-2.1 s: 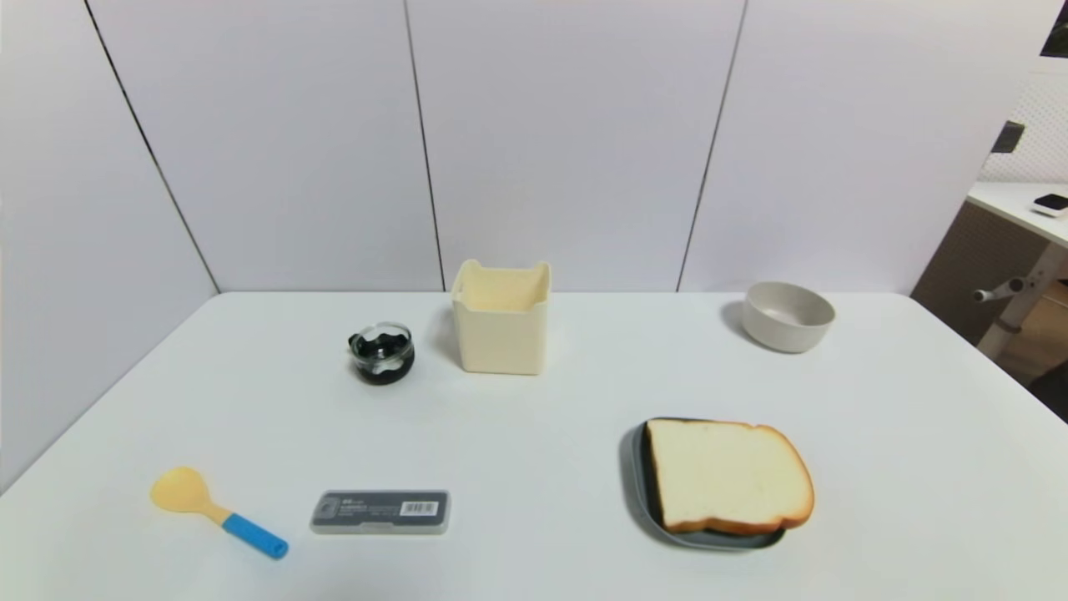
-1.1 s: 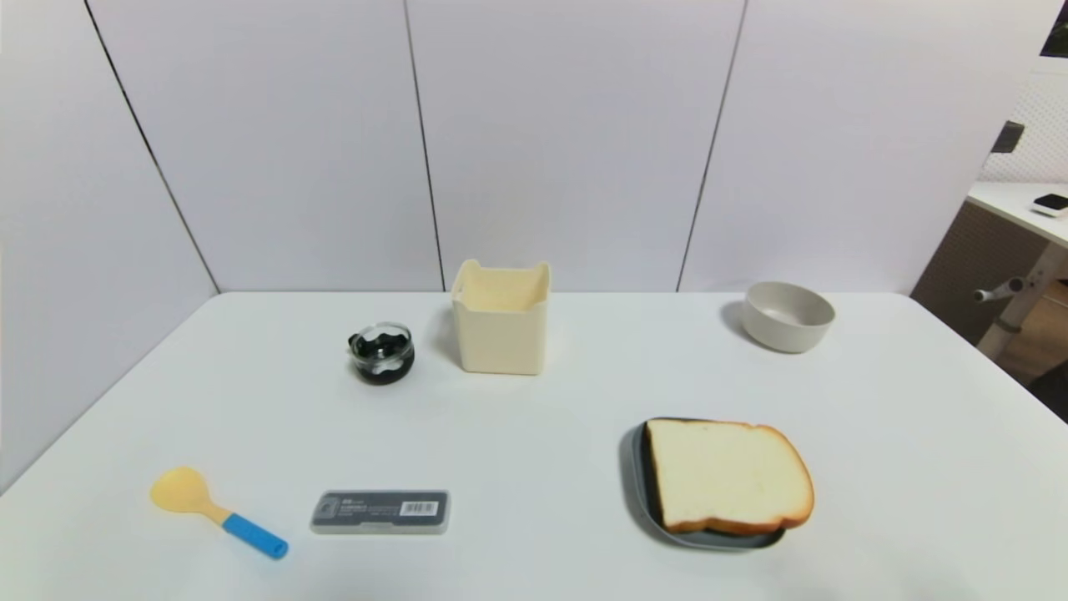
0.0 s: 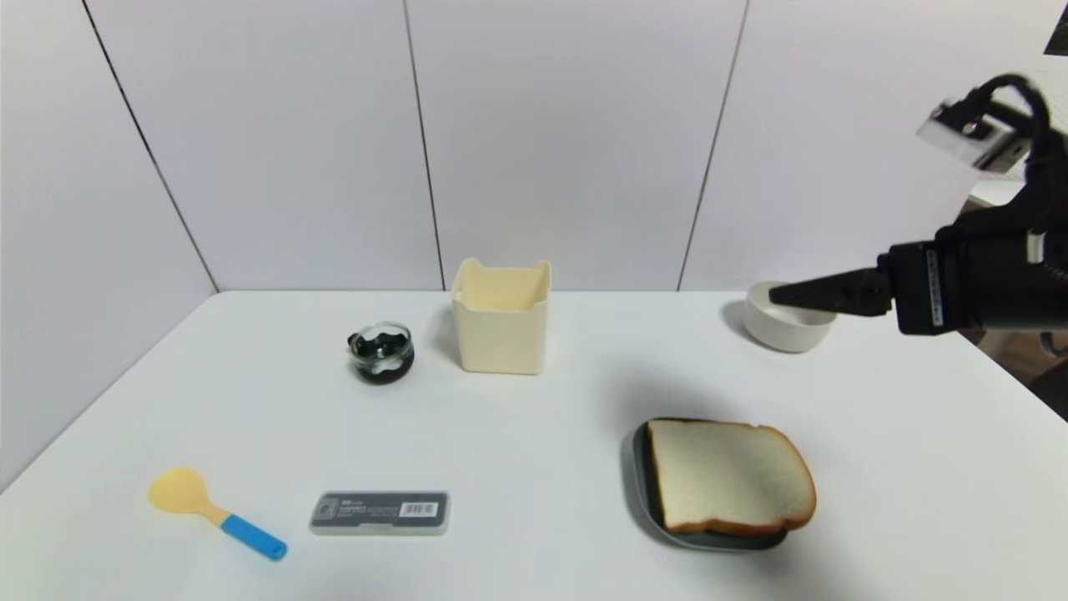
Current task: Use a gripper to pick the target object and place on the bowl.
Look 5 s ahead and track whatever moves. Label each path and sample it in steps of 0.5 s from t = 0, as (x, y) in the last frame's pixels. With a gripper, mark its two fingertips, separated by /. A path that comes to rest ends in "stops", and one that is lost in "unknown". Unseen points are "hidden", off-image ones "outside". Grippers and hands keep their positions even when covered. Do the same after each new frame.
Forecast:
slice of white bread: (728, 476) (728, 476) (728, 476) (728, 476) (728, 476) (728, 476) (721, 478) (723, 466) (731, 429) (740, 371) (796, 218)
gray square plate: (709, 482) (709, 482) (709, 482) (709, 482) (709, 482) (709, 482) (701, 484) (702, 472) (712, 456) (730, 443) (731, 442)
robot's right gripper: (782, 293)/(857, 281) (785, 386)/(844, 387) (784, 425)/(840, 434) (761, 449)/(817, 468) (742, 442)/(793, 470) (740, 444)/(784, 470) (758, 462)/(765, 466) (762, 457)/(767, 460) (773, 382)/(778, 384) (784, 350)/(787, 352) (840, 197)/(844, 198)

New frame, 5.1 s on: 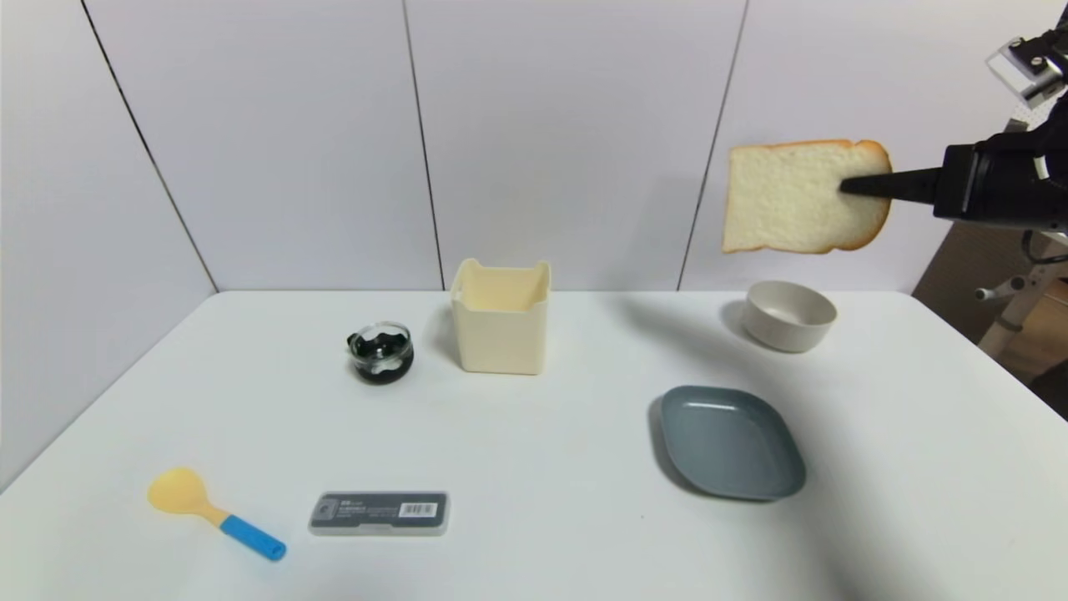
slice of white bread: (804, 197) (824, 233) (818, 243) (814, 245) (816, 266) (817, 285) stops
robot's right gripper: (852, 185)/(856, 186) (865, 222)/(870, 220) (858, 230)/(863, 229) (852, 236)/(856, 233) (854, 276)/(857, 272) (856, 274)/(859, 270) (854, 281)/(866, 262) (857, 254)/(884, 220) (884, 179)/(914, 154) (972, 142)/(970, 131) (1028, 354)/(1064, 299)

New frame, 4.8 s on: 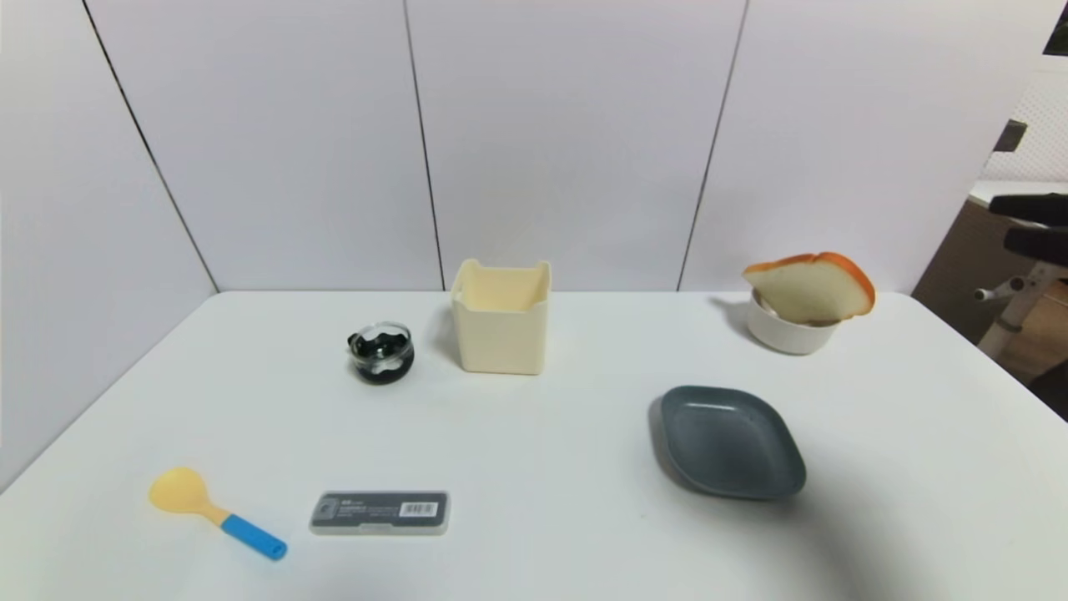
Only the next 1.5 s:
robot's right gripper: (1031, 258)/(1023, 219) outside outside outside

